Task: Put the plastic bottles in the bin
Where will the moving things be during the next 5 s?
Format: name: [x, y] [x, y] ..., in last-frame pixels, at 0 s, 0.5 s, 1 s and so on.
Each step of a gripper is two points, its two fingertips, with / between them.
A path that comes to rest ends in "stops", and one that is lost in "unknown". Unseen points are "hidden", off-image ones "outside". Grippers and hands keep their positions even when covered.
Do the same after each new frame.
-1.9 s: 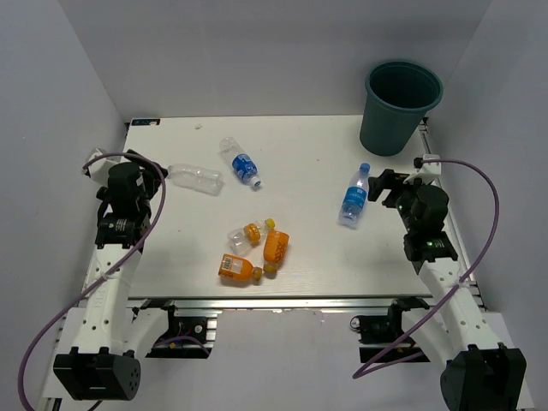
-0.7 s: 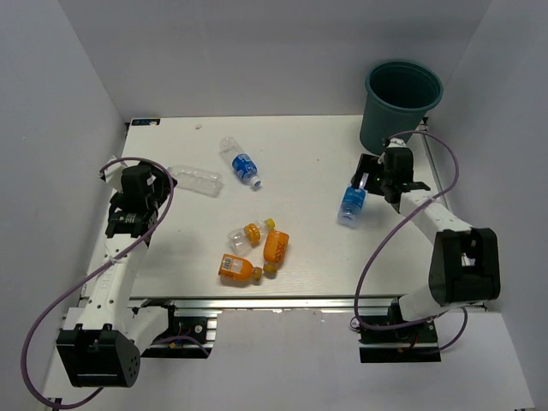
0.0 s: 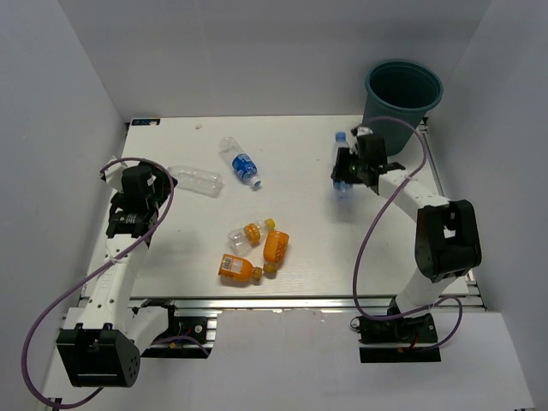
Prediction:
blue-label bottle with blue cap: [342, 166] [395, 84] [403, 91] [406, 104] [406, 104] [406, 104] [406, 104] [406, 104] hidden hidden hidden
orange bottle: [275, 250] [275, 250] [275, 250] [275, 250] [275, 250] [275, 249] [304, 198] [369, 113] hidden hidden hidden
robot's left gripper: [149, 199]/[167, 177] [148, 200]/[166, 178] [145, 203]/[164, 180] [153, 198]/[171, 176] [160, 199]/[178, 178] [160, 199]/[179, 178] [161, 199]/[179, 178] [161, 199]/[179, 179] [165, 206]/[184, 186] [181, 238]/[203, 220] [206, 270]/[232, 256]
robot's right gripper: [333, 175]/[346, 176] [391, 52]/[409, 53] [388, 66]/[417, 67] [315, 164]/[341, 159] [274, 239]/[296, 237] [265, 247]/[285, 247] [271, 235]/[288, 235] [375, 101]/[397, 108] [412, 51]/[440, 61] [400, 75]/[430, 79] [363, 115]/[391, 108]

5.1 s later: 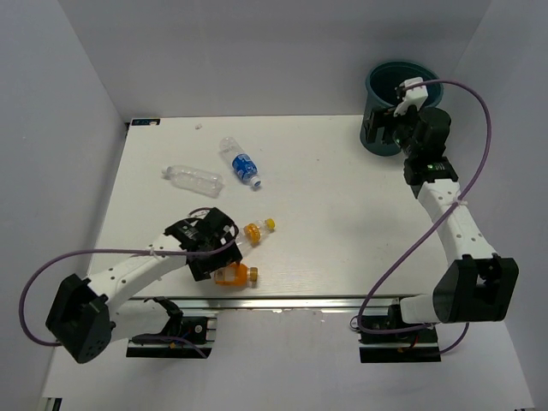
orange bottle with barcode: [234, 274] [241, 300] [243, 299] [243, 299] [242, 300] [241, 305] [261, 223] [373, 74] [396, 88] hidden hidden
robot's left gripper: [211, 276]/[237, 263] [215, 281]/[242, 269] [211, 242]/[236, 227] [187, 218]/[208, 199] [182, 225]/[203, 207] [180, 226]/[201, 208] [182, 225]/[204, 208] [198, 216]/[220, 202] [227, 214]/[248, 208] [242, 232]/[265, 233] [244, 239]/[260, 241]
robot's right gripper: [363, 120]/[392, 112] [364, 122]/[393, 112] [297, 216]/[294, 184] [254, 270]/[252, 240] [243, 303]/[244, 277] [237, 320]/[235, 299] [243, 247]/[250, 228] [365, 57]/[387, 57] [388, 68]/[414, 73] [373, 103]/[398, 105] [359, 165]/[379, 170]

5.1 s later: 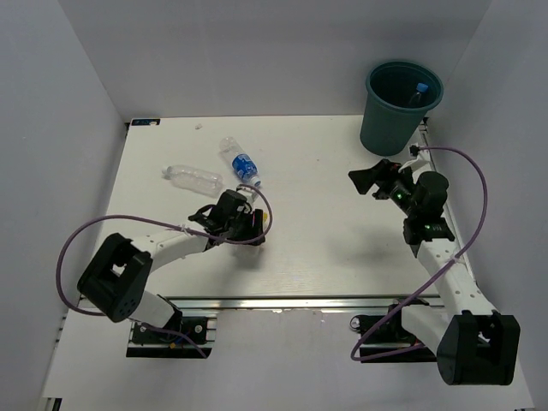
clear bottle with yellow cap: [255, 234] [276, 224] [280, 226] [304, 172] [367, 91] hidden hidden hidden hidden hidden hidden
blue-label bottle with white cap: [240, 162] [240, 162] [240, 162] [240, 162] [240, 162] [240, 162] [240, 162] [240, 161] [246, 158] [263, 154] [299, 170]
robot's left gripper: [249, 236]/[265, 239] [276, 223]/[289, 232] [277, 223]/[290, 233] [259, 211]/[283, 220] [233, 207]/[259, 206] [236, 196]/[261, 192] [241, 191]/[264, 184] [240, 185]/[262, 175] [245, 184]/[254, 180] [262, 183]/[272, 184] [288, 205]/[296, 210]
robot's right gripper: [349, 172]/[368, 173] [292, 208]/[301, 199] [282, 204]/[285, 201] [294, 176]/[300, 173] [388, 46]/[401, 47] [419, 59]/[444, 63] [400, 67]/[430, 66] [384, 94]/[411, 91] [383, 97]/[411, 93] [341, 137]/[361, 129] [305, 177]/[320, 167]

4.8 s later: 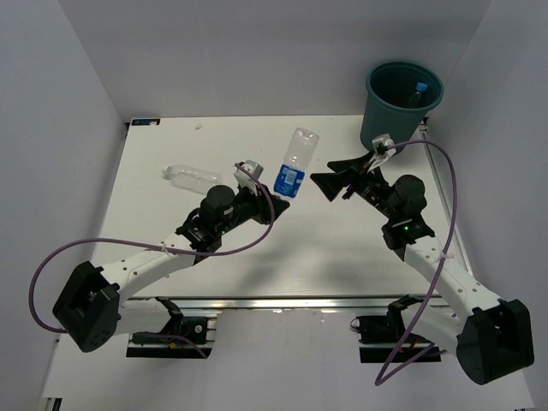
blue-label bottle with white cap: [295, 166] [309, 177] [307, 177] [335, 149] [390, 84] [418, 59] [403, 87] stops
robot's left gripper: [282, 199]/[290, 203] [293, 211]/[300, 216] [292, 211]/[299, 217] [260, 194]/[285, 201] [208, 186]/[232, 175] [205, 189]/[227, 175] [190, 193]/[210, 174] [178, 199]/[197, 177] [180, 196]/[196, 172] [178, 200]/[193, 177] [182, 188]/[195, 166]
robot's right gripper: [311, 173]/[327, 163] [297, 181]/[310, 171] [296, 175]/[304, 171] [308, 167]/[321, 166] [372, 83]/[390, 85] [414, 44]/[432, 49] [416, 36]/[448, 39] [370, 101]/[402, 89] [351, 139]/[376, 122] [352, 145]/[377, 128] [354, 142]/[380, 128]

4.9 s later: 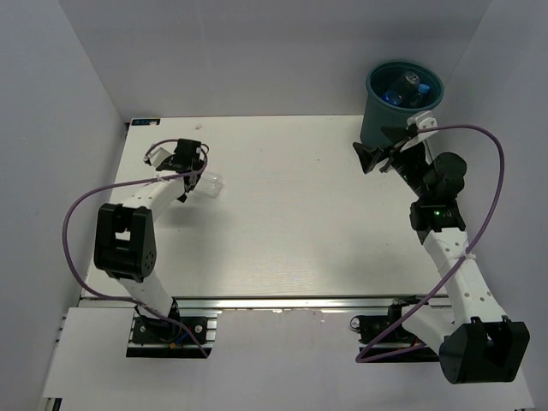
clear unlabelled bottle: [194, 180] [193, 181] [199, 183] [224, 183] [250, 182] [298, 148] [394, 45] [394, 70] [390, 88] stops
robot's left gripper: [181, 192]/[195, 169] [175, 188]/[186, 167] [184, 184]/[193, 170] [228, 166]/[241, 154] [245, 170]/[260, 161] [222, 163]/[246, 148] [148, 181]/[166, 158] [147, 184]/[165, 162] [152, 184]/[169, 163] [147, 186]/[164, 163] [153, 194]/[169, 172]
robot's right gripper: [354, 141]/[381, 127] [357, 141]/[384, 130] [339, 148]/[361, 131] [272, 204]/[284, 182] [251, 201]/[265, 189] [282, 174]/[291, 172] [390, 46]/[404, 46] [383, 85]/[402, 85] [398, 53]/[426, 51] [382, 155]/[406, 160] [376, 178]/[396, 187]

